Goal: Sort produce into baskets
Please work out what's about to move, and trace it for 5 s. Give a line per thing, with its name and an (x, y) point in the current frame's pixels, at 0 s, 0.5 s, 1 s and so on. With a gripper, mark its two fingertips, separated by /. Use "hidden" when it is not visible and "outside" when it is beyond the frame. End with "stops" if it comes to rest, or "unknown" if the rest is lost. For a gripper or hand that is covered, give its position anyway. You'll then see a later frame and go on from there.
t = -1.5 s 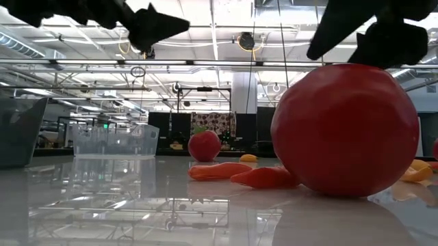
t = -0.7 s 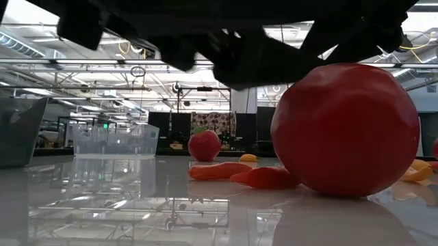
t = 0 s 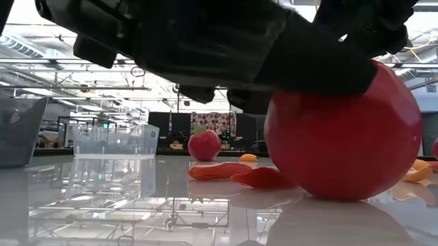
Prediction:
red toy tomato: (343, 129) (344, 128) (346, 128) (346, 128) (313, 51) (187, 53) (129, 88) (116, 110) (104, 136) (105, 141) (105, 141)
robot's left gripper: (355, 112)/(379, 83) (355, 114)/(377, 83) (348, 125)/(370, 101) (344, 128)/(366, 110) (336, 62)/(351, 17) (180, 51)/(171, 51) (127, 87)/(130, 92) (112, 110)/(122, 114) (104, 108)/(118, 116) (149, 92)/(159, 78) (199, 88)/(201, 82)
robot's right gripper: (297, 60)/(319, 74) (296, 68)/(318, 79) (288, 69)/(310, 79) (284, 69)/(306, 79) (284, 69)/(306, 79) (275, 60)/(299, 75) (269, 54)/(292, 71) (258, 67)/(283, 79) (258, 71)/(283, 82) stops

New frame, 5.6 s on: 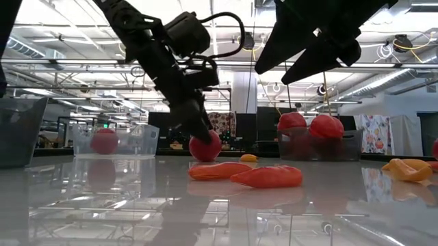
red toy tomato: (205, 146) (201, 146) (195, 146) (194, 143) (171, 107) (142, 88) (130, 115) (139, 141) stops
robot's left gripper: (212, 128)/(212, 140) (211, 133)/(215, 142) (200, 147)/(203, 154) (200, 152)/(202, 158) (188, 109)/(191, 112) (136, 92)/(145, 97) (122, 105)/(135, 112) (136, 107)/(150, 107) (165, 52)/(157, 22) outside (150, 24)/outside
robot's right gripper: (256, 73)/(281, 83) (258, 75)/(282, 85) (258, 75)/(282, 85) (260, 77)/(283, 86) (260, 76)/(284, 86) (261, 73)/(286, 87) (257, 74)/(283, 87) (253, 71)/(280, 87) outside/(278, 31) (433, 1)/outside outside

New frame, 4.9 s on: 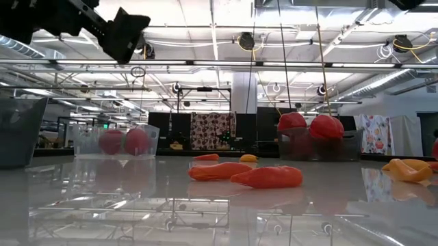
red toy tomato: (112, 141) (113, 141) (114, 141) (114, 141) (114, 141) (114, 141) (114, 141) (103, 141) stops
red toy tomato: hidden hidden hidden (263, 30) (138, 67) (139, 113) (141, 120) (131, 141) stops
robot's left gripper: (149, 22)/outside (150, 27)/outside (153, 58)/(142, 30) (122, 65)/(128, 52) (102, 76)/(116, 70) (101, 73)/(116, 70) (101, 72)/(116, 69) (102, 72)/(116, 68) (102, 73)/(117, 70) (109, 76)/(120, 78) (113, 86)/(119, 81)
robot's right gripper: outside outside outside (249, 17)/(275, 38) (132, 60)/(149, 73) (134, 103)/(147, 115) (135, 111)/(149, 122) (139, 111)/(155, 122) (145, 76)/(162, 89) (195, 51)/(215, 68) (310, 72)/(322, 72)

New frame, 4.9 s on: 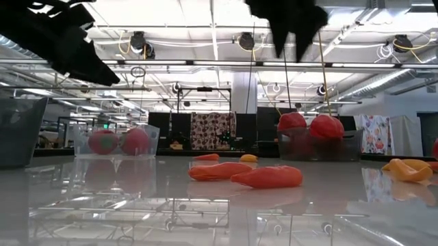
red toy tomato: (103, 141) (103, 141) (103, 141) (103, 141) (103, 141) (103, 141) (103, 141) (103, 141) (96, 141) (91, 141) (91, 141)
red toy tomato: (437, 149) hidden hidden hidden hidden (240, 75) (164, 60) (136, 97) (115, 126) (112, 134) (112, 134)
robot's left gripper: (113, 83)/(120, 80) (112, 87)/(120, 81) (112, 87)/(120, 81) (112, 87)/(120, 81) (112, 87)/(120, 81) (114, 84)/(122, 77) (109, 89)/(118, 84) (103, 91)/(112, 89) (103, 91)/(112, 89) (103, 93)/(111, 91) (99, 103)/(102, 96)
robot's right gripper: (280, 60)/(298, 64) outside/(415, 105) outside outside outside (315, 102)/(316, 96) (152, 57)/(171, 66) (125, 92)/(144, 99) (123, 94)/(143, 103) (135, 79)/(155, 88) (227, 65)/(239, 77)

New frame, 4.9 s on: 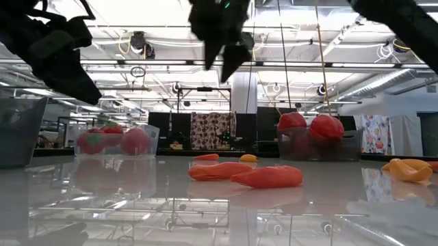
robot's left gripper: (98, 103)/(102, 97) (108, 91)/(107, 71) (104, 103)/(101, 81) (107, 108)/(105, 87) (108, 104)/(112, 97) (75, 113)/(84, 115) (85, 105)/(94, 109) (87, 104)/(97, 108) (87, 104)/(96, 108) (90, 106)/(98, 108) (123, 83)/(119, 76)
robot's right gripper: (204, 71)/(219, 84) (261, 72)/(270, 77) (391, 114)/(407, 100) (369, 171)/(411, 165) (391, 178)/(412, 174) (384, 166)/(385, 166) (114, 21)/(116, 24) outside outside outside/(7, 14) outside/(129, 9)

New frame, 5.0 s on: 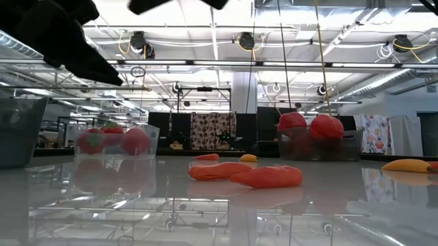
slim orange-red pepper: (220, 171) (220, 171) (220, 171) (220, 171) (220, 173) (180, 163) hidden hidden hidden hidden hidden
robot's left gripper: (123, 83)/(119, 76) (129, 87)/(122, 82) (133, 75)/(116, 64) (133, 75)/(116, 64) (133, 77)/(115, 66) (133, 76)/(117, 66) (134, 76)/(120, 67) (132, 83)/(123, 79) (120, 100)/(113, 105) (120, 99)/(115, 104) (121, 98)/(118, 102)
robot's right gripper: outside/(129, 9) outside (202, 16)/(209, 46) (194, 144)/(199, 139) (208, 192)/(210, 184) (169, 179)/(171, 178) outside outside outside outside outside

